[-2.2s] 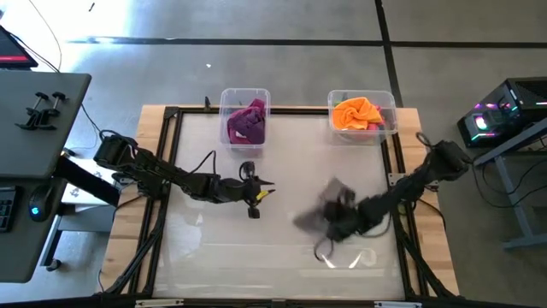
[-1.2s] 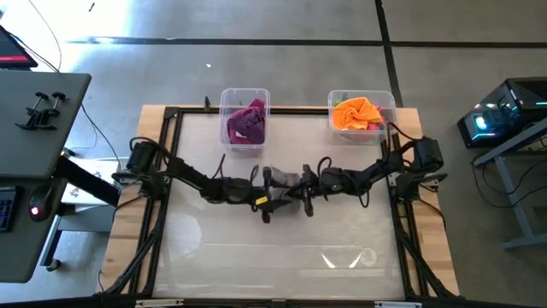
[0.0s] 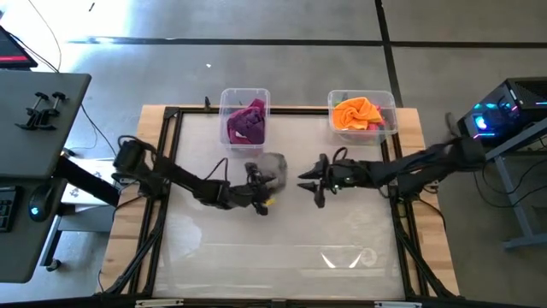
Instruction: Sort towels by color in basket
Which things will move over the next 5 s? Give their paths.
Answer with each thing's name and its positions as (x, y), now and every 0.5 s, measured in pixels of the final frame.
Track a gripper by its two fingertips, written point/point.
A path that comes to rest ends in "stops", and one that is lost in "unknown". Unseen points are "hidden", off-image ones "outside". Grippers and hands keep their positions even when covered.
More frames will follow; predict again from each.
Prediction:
gray towel: (269, 173) (238, 125) (242, 120) (243, 119) (243, 118) (242, 116) stops
robot's left gripper: (278, 181)/(278, 183) (244, 126)/(246, 127) (250, 104)/(252, 107) (247, 100)/(254, 109) (245, 106)/(250, 112) (256, 115)/(258, 118) (235, 100)/(237, 102) (244, 115)/(244, 115) (247, 111)/(247, 111) (256, 149)/(256, 149) (242, 151)/(242, 151)
robot's right gripper: (296, 186)/(297, 179) (303, 184)/(305, 177) (297, 188)/(299, 182) (296, 189)/(299, 182) (296, 189)/(299, 182) (296, 189)/(299, 182) (296, 188)/(299, 182) (296, 188)/(299, 181) (301, 179)/(304, 173) (324, 178)/(326, 171) (338, 186)/(337, 180)

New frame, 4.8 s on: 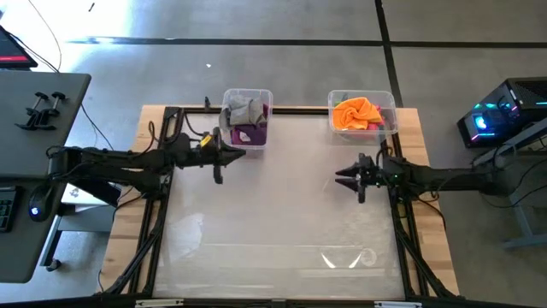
robot's left gripper: (246, 151)/(246, 151) (228, 152)/(228, 152) (216, 162)/(216, 162) (220, 170)/(220, 170) (214, 171)/(214, 171) stops
robot's right gripper: (335, 179)/(336, 173) (344, 186)/(342, 178) (342, 176)/(342, 169) (342, 182)/(342, 175) (347, 185)/(345, 178) (345, 175)/(344, 168) stops

